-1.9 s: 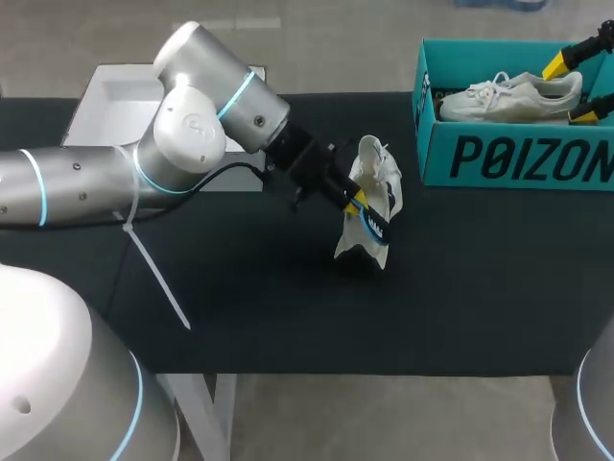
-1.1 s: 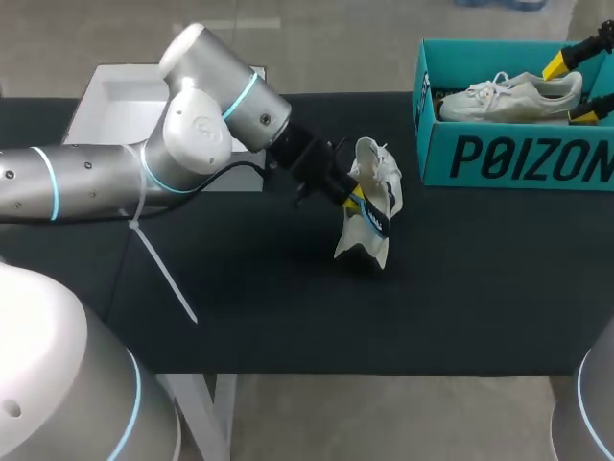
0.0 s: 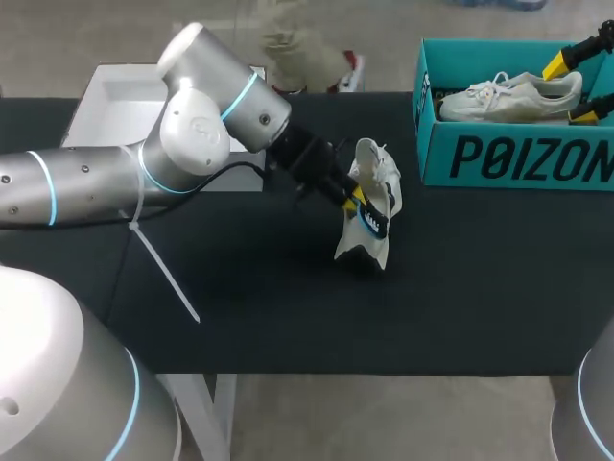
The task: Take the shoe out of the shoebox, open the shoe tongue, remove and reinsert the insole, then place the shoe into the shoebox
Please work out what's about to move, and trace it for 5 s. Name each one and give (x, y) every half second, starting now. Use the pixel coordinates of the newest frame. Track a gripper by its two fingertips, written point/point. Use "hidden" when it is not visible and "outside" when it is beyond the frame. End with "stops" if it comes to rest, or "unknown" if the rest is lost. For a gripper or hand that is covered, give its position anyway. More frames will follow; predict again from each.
robot's left gripper: (363, 208)/(361, 210) (363, 200)/(362, 202) (367, 201)/(360, 211) (361, 205)/(360, 206) (369, 201)/(366, 205) (367, 207)/(364, 210) (363, 200)/(362, 202) (368, 194)/(359, 211) (364, 206)/(362, 208) (366, 201)/(365, 204) (364, 206)/(363, 208)

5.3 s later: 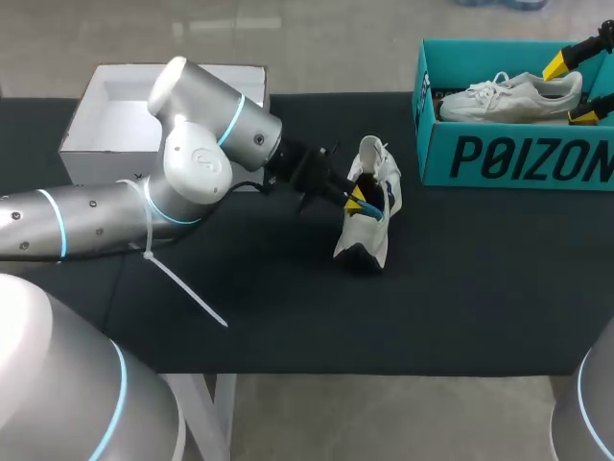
robot's left gripper: (364, 206)/(363, 208) (372, 203)/(367, 211) (365, 209)/(364, 210) (371, 212)/(365, 220) (363, 188)/(353, 198) (364, 202)/(364, 202) (365, 207)/(365, 207) (363, 234)/(363, 234) (373, 229)/(373, 229) (365, 225)/(365, 225) (366, 233)/(366, 233)

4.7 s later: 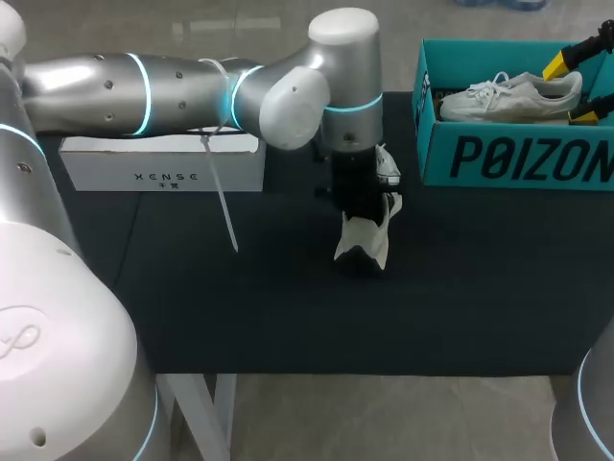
robot's left gripper: (360, 234)/(360, 234) (367, 220)/(367, 220) (368, 198)/(368, 198) (369, 194)/(369, 194) (381, 195)/(355, 195) (389, 192)/(350, 191) (390, 180)/(345, 180) (372, 147)/(354, 147) (373, 151)/(373, 151) (362, 177)/(362, 177) (378, 164)/(378, 164)

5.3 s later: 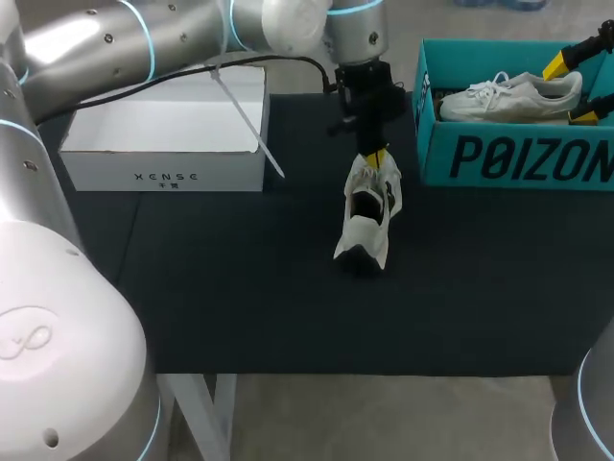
white sneaker with black logo: (369, 205) (369, 205) (369, 205) (369, 205) (369, 205) (369, 205) (369, 205) (369, 205) (373, 199) (377, 192) (381, 186)
robot's left gripper: (375, 166)/(375, 166) (374, 188)/(374, 188) (364, 198)/(364, 198) (361, 211)/(357, 223) (365, 202)/(355, 235) (358, 224)/(354, 259) (366, 240)/(358, 277) (361, 249)/(358, 267) (363, 248)/(363, 256) (358, 246)/(354, 252) (338, 222)/(331, 227)

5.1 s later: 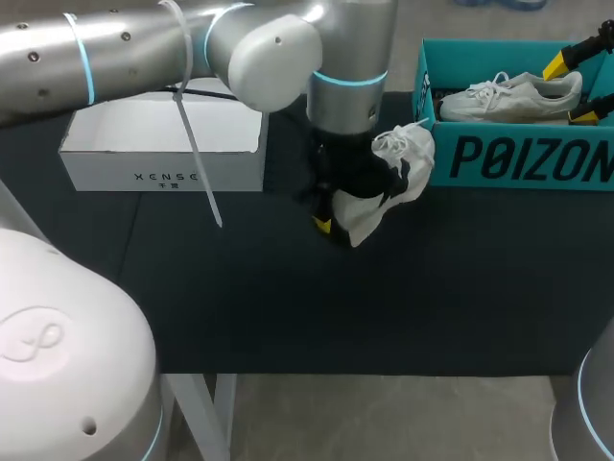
white sneaker with black logo: (382, 184) (372, 187) (357, 185) (313, 158) (235, 129) (185, 108) (173, 105) (161, 102) (159, 101) (165, 109) (169, 119)
robot's left gripper: (335, 223)/(329, 228) (290, 203)/(281, 204) (288, 201)/(278, 200) (239, 165)/(229, 164) (161, 128)/(151, 126) (111, 110)/(102, 109) (112, 105)/(103, 103) (96, 102)/(87, 100) (86, 99)/(77, 98) (97, 110)/(88, 108) (108, 124)/(100, 122)

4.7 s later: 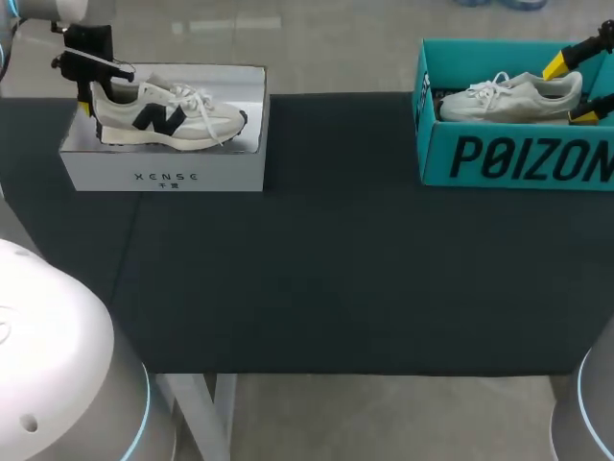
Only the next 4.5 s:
white sneaker with black logo: (168, 114) (170, 121) (172, 129) stops
robot's left gripper: (100, 116)/(92, 115) (112, 130)/(103, 129) (125, 116)/(86, 112) (132, 97)/(86, 97) (143, 92)/(101, 98) (149, 72)/(118, 85) (135, 62)/(120, 78) (133, 63)/(119, 83) (133, 61)/(119, 85) (133, 60)/(119, 88)
robot's right gripper: (544, 80)/(567, 115) (544, 80)/(567, 115) (544, 80)/(567, 115) (544, 80)/(567, 115) (545, 79)/(569, 114) (538, 60)/(573, 86) (552, 47)/(594, 67) (552, 47)/(598, 63) (568, 50)/outside (573, 62)/outside

